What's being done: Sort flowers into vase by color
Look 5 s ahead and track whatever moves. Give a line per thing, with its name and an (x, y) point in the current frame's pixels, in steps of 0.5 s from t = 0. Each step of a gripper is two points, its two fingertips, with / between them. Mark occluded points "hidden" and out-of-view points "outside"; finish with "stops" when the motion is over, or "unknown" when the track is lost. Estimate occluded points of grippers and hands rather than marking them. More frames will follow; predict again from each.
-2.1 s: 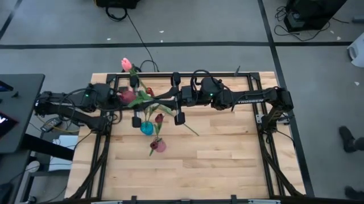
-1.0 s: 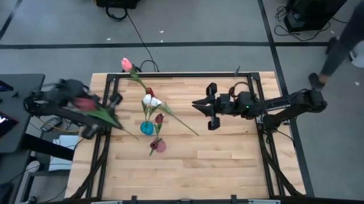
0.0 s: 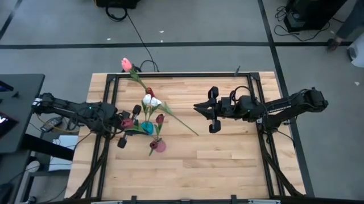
dark red tulip: (138, 129) (145, 132) (155, 133) stops
white tulip: (172, 115) (172, 115) (172, 115) (172, 115) (172, 115) (173, 109) (174, 103) (176, 96) (166, 88) (162, 90) (163, 95)
robot's left gripper: (149, 133)/(149, 133) (153, 136)/(153, 136) (156, 131)/(154, 136) (148, 127)/(146, 133) (147, 125)/(146, 132) (147, 125)/(146, 131) (147, 124)/(145, 131) (138, 109)/(138, 117) (141, 90)/(143, 97) (158, 95)/(159, 104) (171, 96)/(171, 105)
robot's right gripper: (194, 108)/(194, 105) (187, 111)/(187, 108) (177, 120)/(177, 113) (172, 121)/(175, 115) (173, 117)/(175, 113) (174, 119)/(176, 114) (177, 116)/(177, 116) (182, 100)/(182, 100) (171, 89)/(171, 89) (169, 92)/(169, 92) (169, 99)/(169, 98)

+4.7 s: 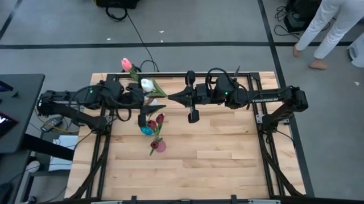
white tulip: (162, 94) (163, 96) (152, 93) (141, 91) (140, 98) (140, 106) (140, 111) (143, 114) (146, 116) (150, 112) (158, 105)
white tulip: (145, 108) (145, 108) (145, 108) (145, 108) (145, 108) (145, 108) (145, 108) (145, 108) (146, 104) (150, 98) (155, 95)
white tulip: (151, 113) (151, 113) (151, 113) (151, 113) (151, 113) (151, 113) (151, 113) (151, 113) (153, 108) (158, 98) (162, 92)
blue glass vase: (147, 128) (147, 128) (147, 128) (147, 128) (147, 128) (147, 128) (147, 128) (147, 128) (149, 125) (156, 119) (164, 114)
robot's left gripper: (164, 96)/(165, 104) (173, 97)/(174, 105) (173, 100)/(173, 101) (156, 96)/(156, 96) (129, 100)/(129, 100) (140, 116)/(140, 116) (142, 116)/(142, 116) (145, 117)/(145, 117) (150, 119)/(150, 119) (154, 113)/(154, 113) (162, 107)/(162, 107)
robot's right gripper: (169, 96)/(169, 96) (168, 99)/(168, 98) (168, 99)/(168, 99) (176, 100)/(176, 96) (176, 105)/(176, 100) (178, 106)/(178, 102) (187, 106)/(187, 101) (187, 105)/(188, 101) (185, 107)/(185, 103) (182, 107)/(182, 102) (182, 106)/(182, 102)

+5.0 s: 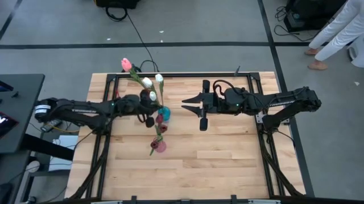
white tulip: (158, 105) (162, 99) (161, 99) (159, 100) (157, 101) stops
robot's left gripper: (162, 107)/(162, 107) (167, 103)/(167, 103) (166, 103)/(167, 106) (159, 101)/(160, 106) (144, 101)/(145, 106) (136, 103)/(136, 108) (136, 102)/(136, 108) (141, 108)/(142, 112) stops
robot's right gripper: (182, 106)/(182, 102) (182, 106)/(182, 102) (182, 107)/(182, 103) (186, 104)/(186, 99) (198, 101)/(198, 97) (222, 102)/(222, 99) (232, 99)/(232, 98) (230, 104)/(230, 104) stops

